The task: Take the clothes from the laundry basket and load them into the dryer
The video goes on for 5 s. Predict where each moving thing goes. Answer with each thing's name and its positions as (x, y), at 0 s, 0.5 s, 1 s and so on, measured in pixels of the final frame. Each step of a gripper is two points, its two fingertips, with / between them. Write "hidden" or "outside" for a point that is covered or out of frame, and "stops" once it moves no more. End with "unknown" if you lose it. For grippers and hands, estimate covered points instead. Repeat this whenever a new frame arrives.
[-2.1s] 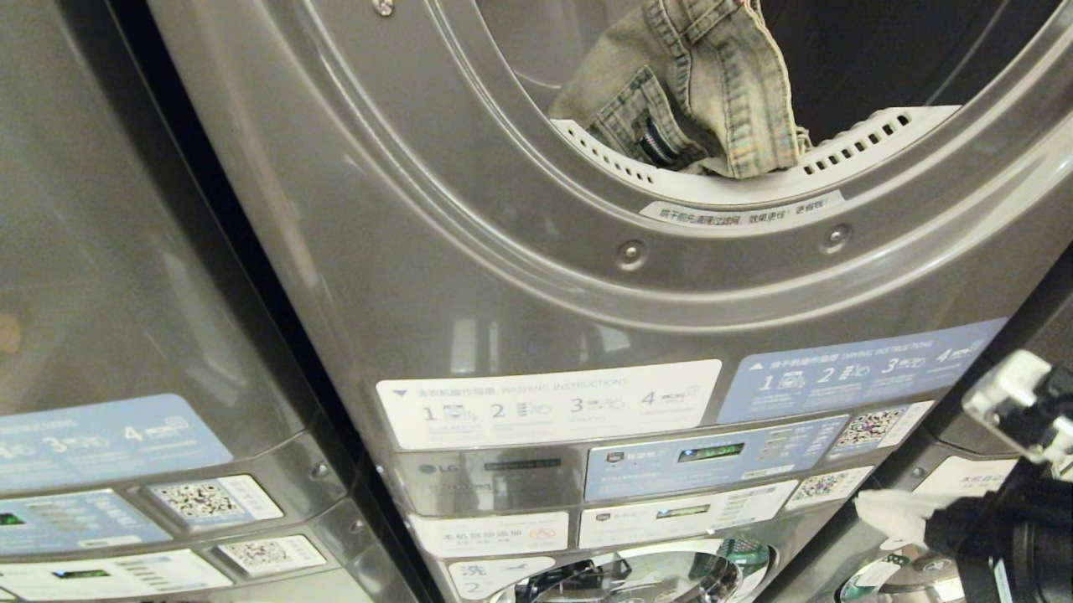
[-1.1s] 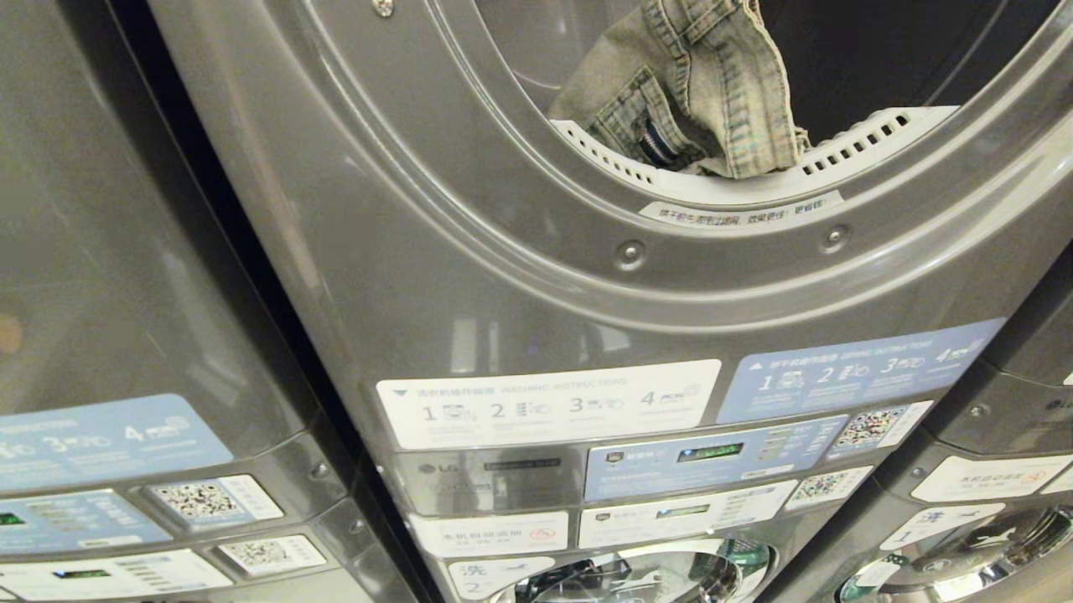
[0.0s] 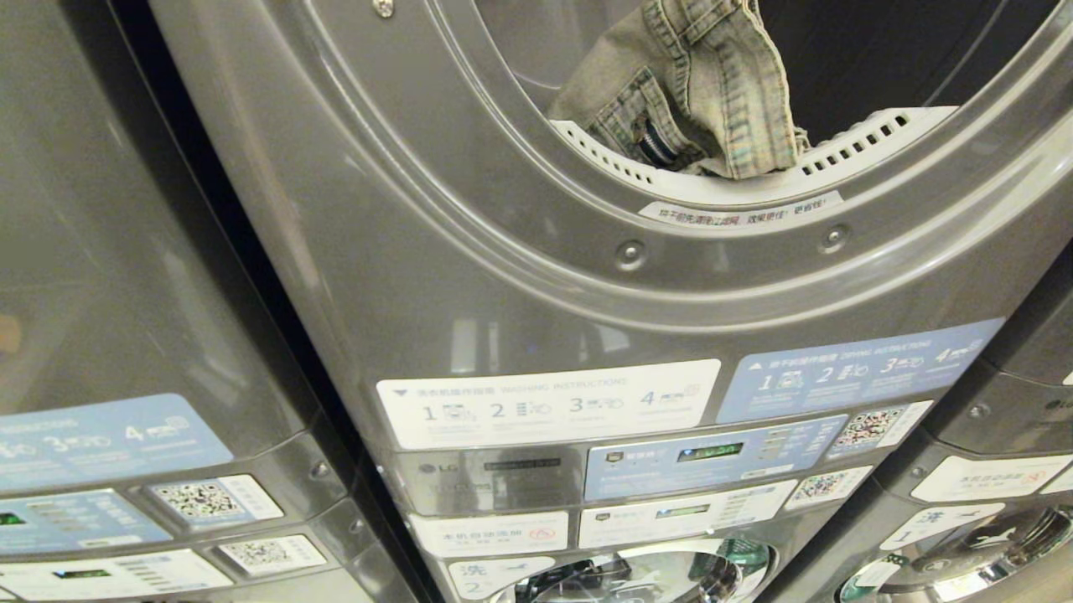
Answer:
round glass dryer door: hidden hidden hidden hidden hidden (1048, 104) (1040, 103) (1026, 100) (1012, 98) (1007, 97) (999, 99)

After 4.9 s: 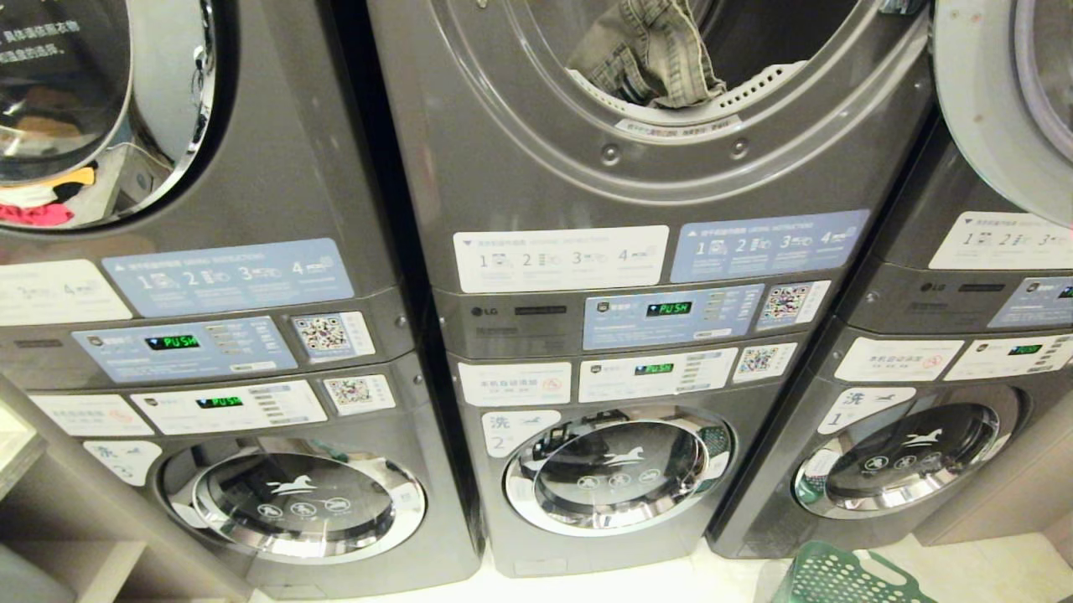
round glass dryer door: (1009, 97) (971, 104) (929, 107) (881, 107) (840, 104) stops
robot's right gripper: outside outside outside outside outside outside outside (940, 385)/(942, 387) (941, 330)/(943, 331) (942, 277)/(943, 279) (934, 227)/(935, 229)

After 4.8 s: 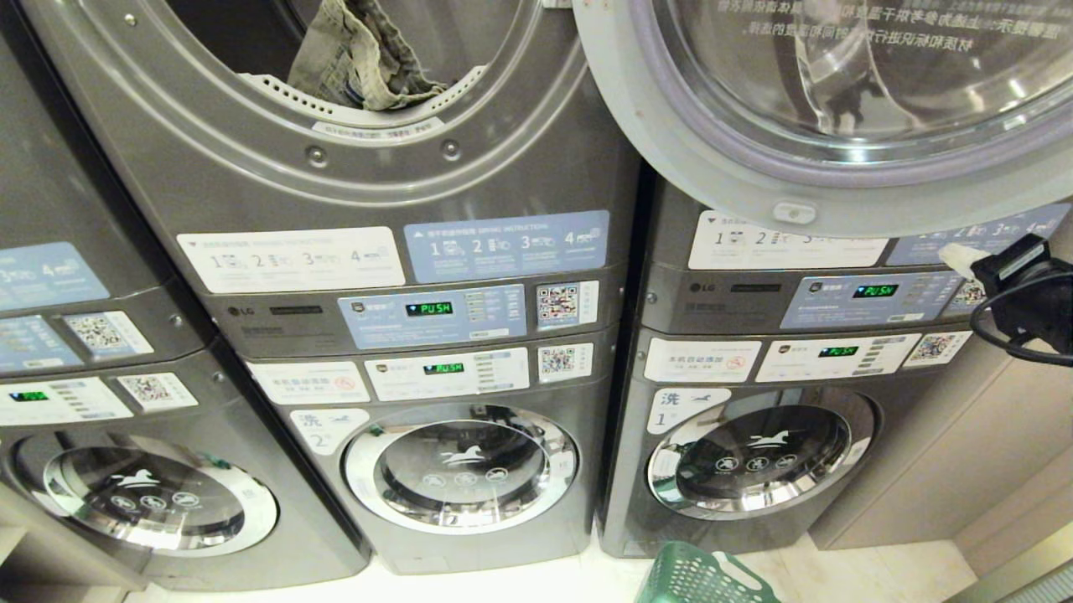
round glass dryer door: (837, 104) (837, 104) (837, 104) (837, 104) (837, 104) (837, 104) (833, 107) (823, 117) (436, 181) (319, 116) (317, 91)
robot's right gripper: (946, 246)/(946, 248) (894, 229)/(894, 231) (866, 253)/(866, 254) (880, 359)/(880, 361) (958, 234)/(957, 237) (969, 201)/(968, 204) (992, 154)/(991, 157) (965, 170)/(962, 174) (986, 265)/(979, 268) (1035, 332)/(1026, 335) (964, 328)/(957, 330)

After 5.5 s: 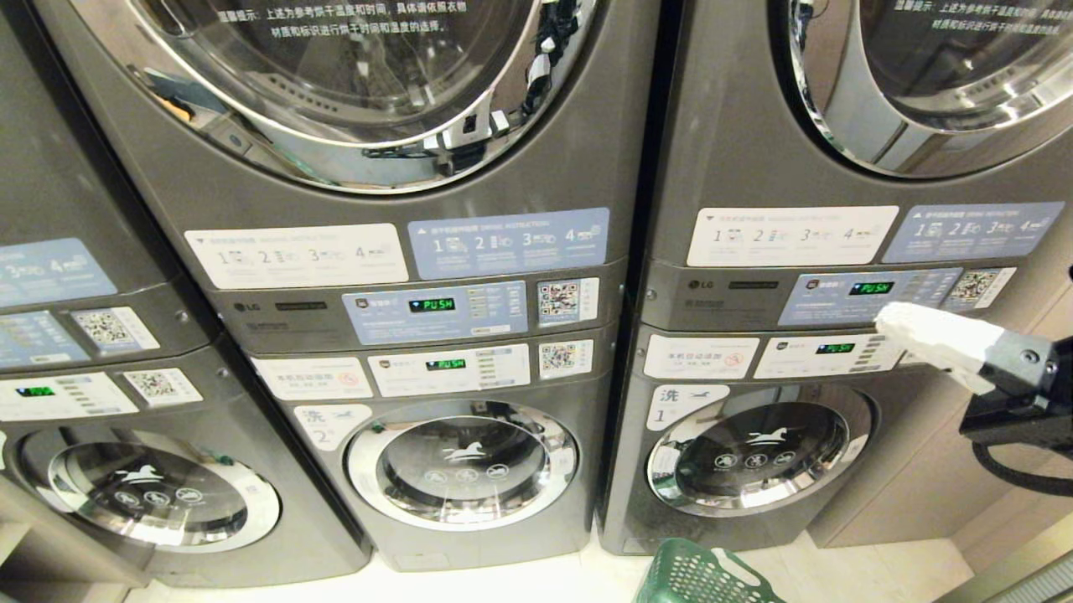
robot's right gripper: (920, 300)/(916, 303) (953, 384)/(953, 384) (1057, 573)/(1058, 571) outside outside outside outside outside stops

